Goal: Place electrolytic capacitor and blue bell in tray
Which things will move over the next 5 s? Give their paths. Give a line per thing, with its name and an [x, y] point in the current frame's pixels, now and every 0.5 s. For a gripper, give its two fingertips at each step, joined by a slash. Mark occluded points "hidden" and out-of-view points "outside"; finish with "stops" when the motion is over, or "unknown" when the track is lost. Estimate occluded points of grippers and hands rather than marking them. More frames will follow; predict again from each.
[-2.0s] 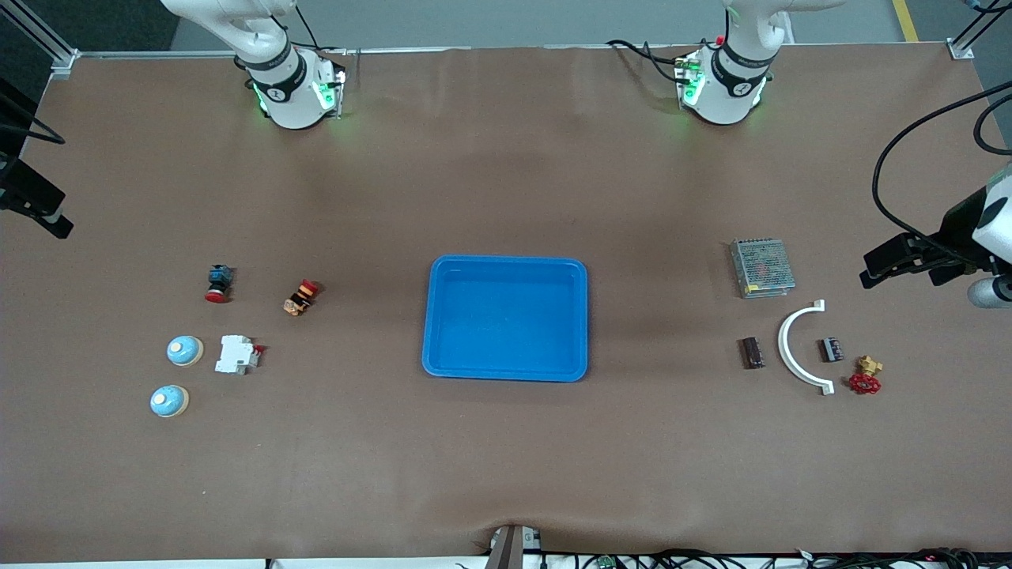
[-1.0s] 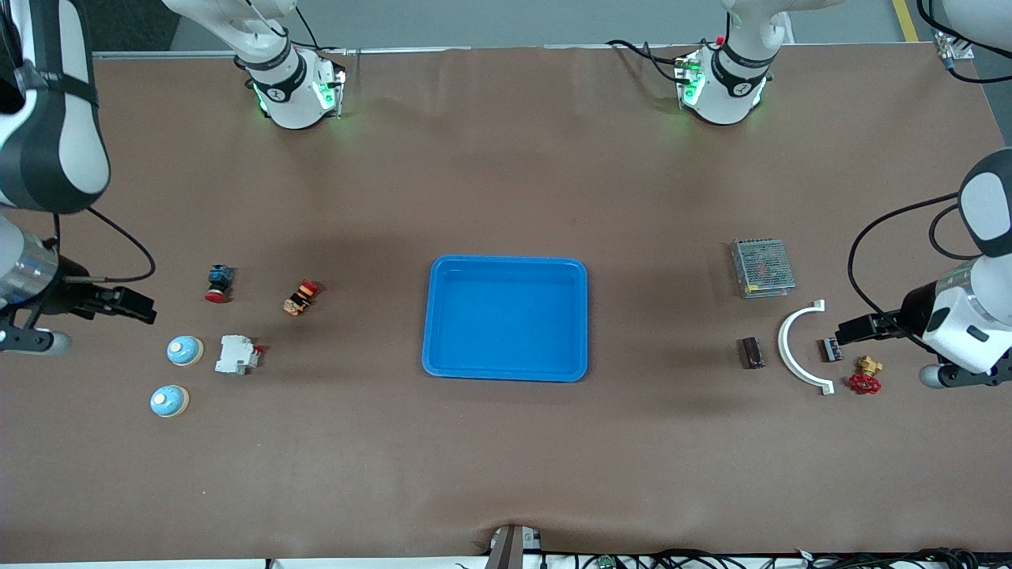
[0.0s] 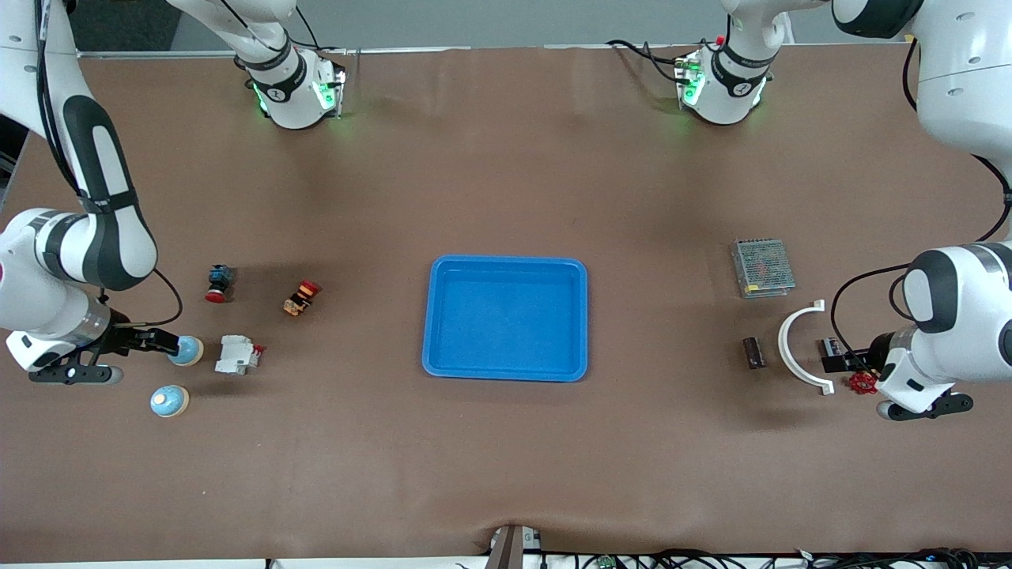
blue bell: [185, 349] [185, 349] [185, 349] [185, 349] [185, 349] [185, 350] [191, 354] [219, 355] [319, 337] [395, 323] [424, 328]
black electrolytic capacitor: [832, 349] [832, 349] [832, 349] [832, 349] [832, 349] [832, 349] [832, 351] [834, 354] [815, 365] [744, 368] [679, 353]
robot's left gripper: [827, 364]/[873, 356] [825, 359]/[869, 351] [821, 355]/[863, 345] [818, 356]/[858, 346] [811, 356]/[850, 347] [810, 356]/[845, 347] [818, 354]/[832, 351] [825, 360]/[840, 356] [805, 367]/[820, 361] [737, 368]/[750, 358] [672, 355]/[684, 344]
robot's right gripper: [128, 351]/[174, 351] [149, 350]/[192, 351] [159, 354]/[201, 354] [162, 354]/[203, 355] [168, 356]/[198, 356] [170, 353]/[198, 352] [143, 358]/[175, 357] [206, 359]/[237, 365] [306, 336]/[335, 351] [383, 317]/[409, 336] [414, 321]/[436, 341]

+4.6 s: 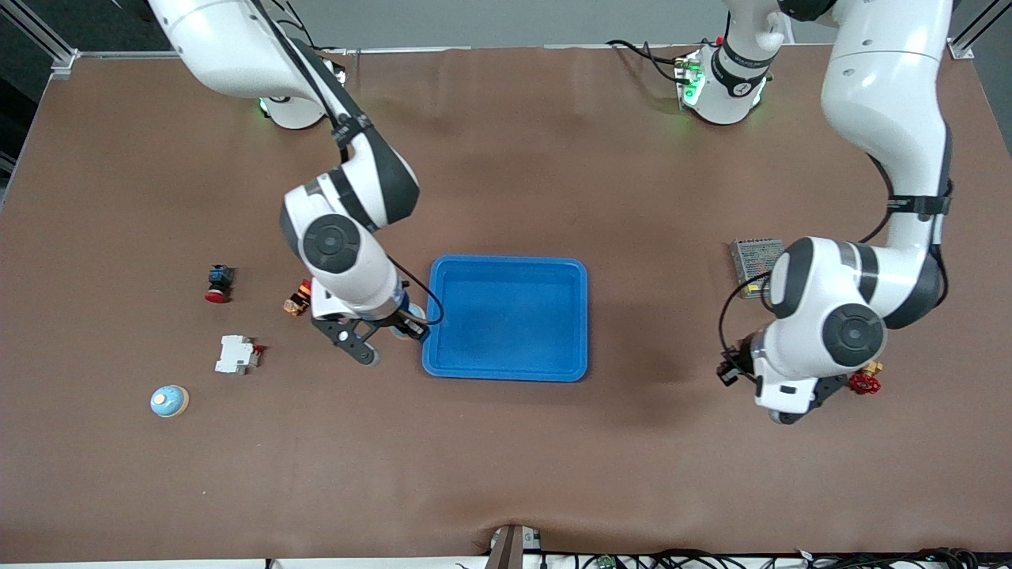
blue bell: [408, 321] [428, 330] [447, 339] [457, 341] stops
black electrolytic capacitor: [732, 368] [668, 350] [605, 332] [571, 322] hidden hidden hidden hidden hidden [557, 278] [557, 278]
robot's left gripper: [725, 367]/[738, 357] [660, 351]/[672, 340] [603, 327]/[614, 315] [557, 314]/[567, 302] [547, 303]/[557, 292] [552, 299]/[562, 288] [551, 291]/[561, 280] [550, 288]/[562, 275] [543, 293]/[570, 264] [569, 306]/[602, 275] [668, 330]/[712, 306]
robot's right gripper: [392, 316]/[417, 335] [418, 323]/[439, 343] [436, 331]/[456, 351] [442, 331]/[462, 351] [445, 332]/[464, 351] [448, 334]/[467, 354] [446, 330]/[475, 358] [444, 331]/[474, 358] [412, 337]/[446, 363] [318, 375]/[361, 392] [236, 395]/[283, 405]

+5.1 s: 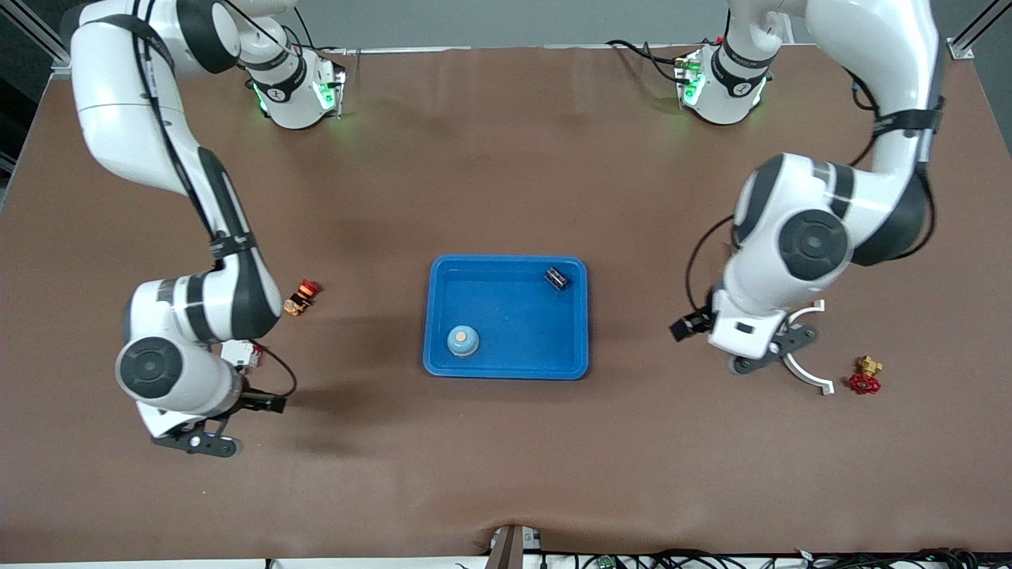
blue bell: hidden [169, 401] [169, 401] [169, 401] [169, 401] [169, 401] [169, 401] [169, 402] [169, 403] [178, 405] [225, 398]
black electrolytic capacitor: hidden [753, 352] [753, 352] [753, 352] [753, 352] [753, 352] [753, 352] [754, 355] [755, 359] [752, 363] [719, 364]
robot's left gripper: [684, 333]/[729, 312] [765, 358]/[815, 349] [758, 375]/[804, 368] [741, 368]/[784, 361] [733, 362]/[775, 354] [731, 357]/[772, 350] [730, 357]/[770, 349] [743, 357]/[757, 354] [746, 361]/[761, 358] [752, 369]/[767, 364] [712, 366]/[726, 359]
robot's right gripper: [225, 396]/[272, 406] [171, 404]/[218, 407] [146, 395]/[192, 396] [134, 394]/[179, 396] [149, 397]/[191, 399] [152, 399]/[194, 401] [147, 400]/[190, 401] [148, 401]/[189, 402] [155, 404]/[185, 404] [166, 405]/[196, 404] [214, 396]/[243, 403]

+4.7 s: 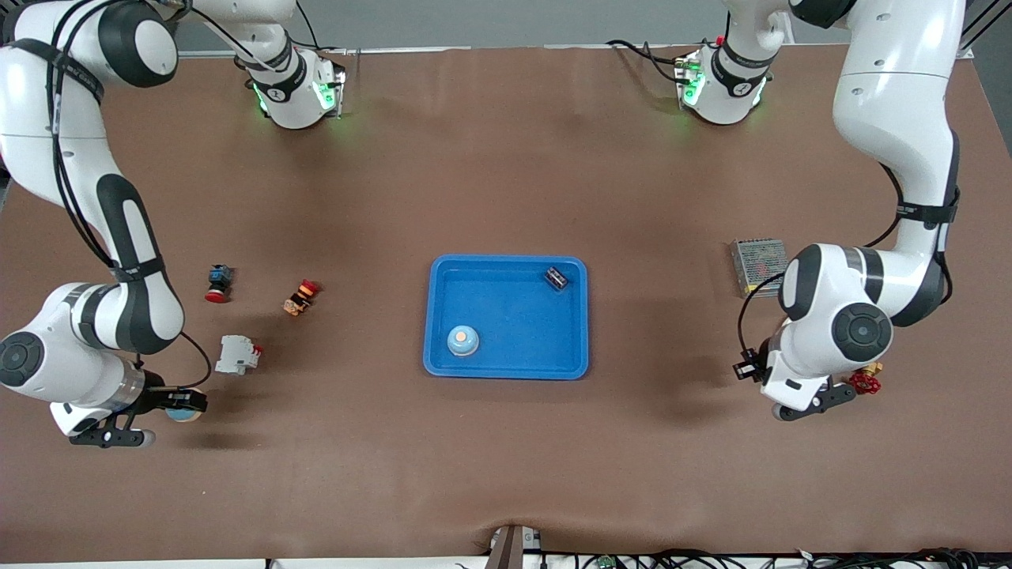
blue bell: [183, 406] [244, 395] [324, 382] [367, 351] [411, 320] [448, 295] [458, 294] stops
black electrolytic capacitor: [749, 365] [705, 363] [644, 360] [609, 355] [575, 350] [547, 345] [546, 339] [551, 331] stops
robot's left gripper: [743, 370]/[758, 364] [699, 366]/[712, 358] [642, 363]/[654, 353] [593, 358]/[605, 348] [564, 350]/[575, 339] [547, 349]/[557, 339] [544, 346]/[553, 335] [545, 338]/[554, 327] [548, 333]/[557, 322] [539, 339]/[565, 309] [554, 333]/[586, 301]
robot's right gripper: [173, 406]/[203, 407] [235, 393]/[263, 402] [312, 377]/[338, 393] [373, 349]/[398, 366] [408, 304]/[433, 322] [439, 284]/[463, 301] [445, 283]/[468, 300] [451, 286]/[473, 303] stops

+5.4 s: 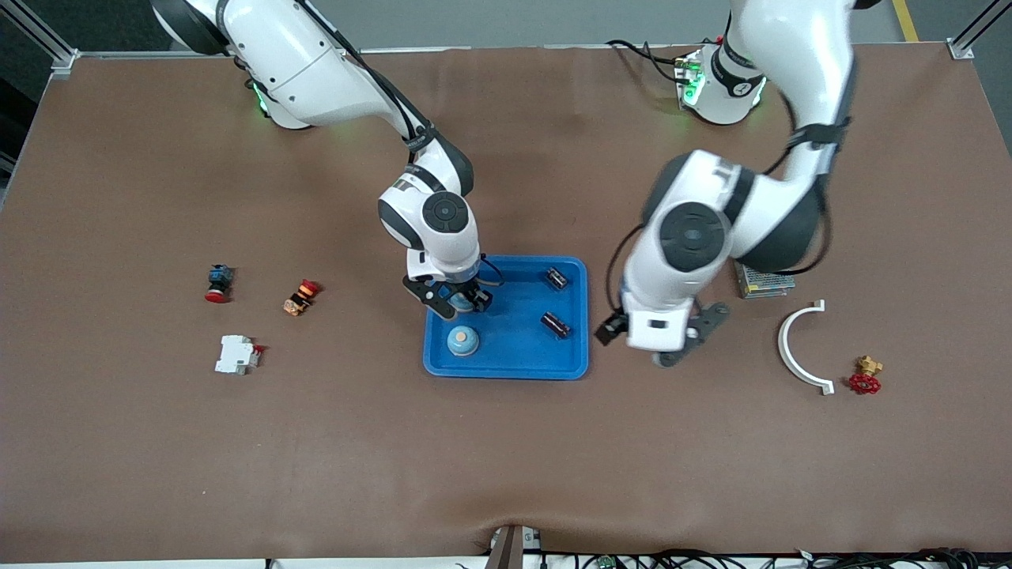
robot's left gripper: [608, 334]/[646, 301] [736, 318]/[784, 292] [839, 293]/[897, 280] [863, 282]/[925, 276] [863, 282]/[927, 280] [848, 275]/[910, 273] [850, 260]/[912, 258] stops
robot's right gripper: [454, 290]/[475, 306] [449, 287]/[479, 310] [446, 287]/[476, 311] [416, 295]/[451, 318] [329, 329]/[372, 349] [263, 352]/[308, 366] [200, 366]/[249, 374] [108, 346]/[168, 348] [60, 291]/[127, 293] [17, 240]/[91, 243] [7, 212]/[82, 215]

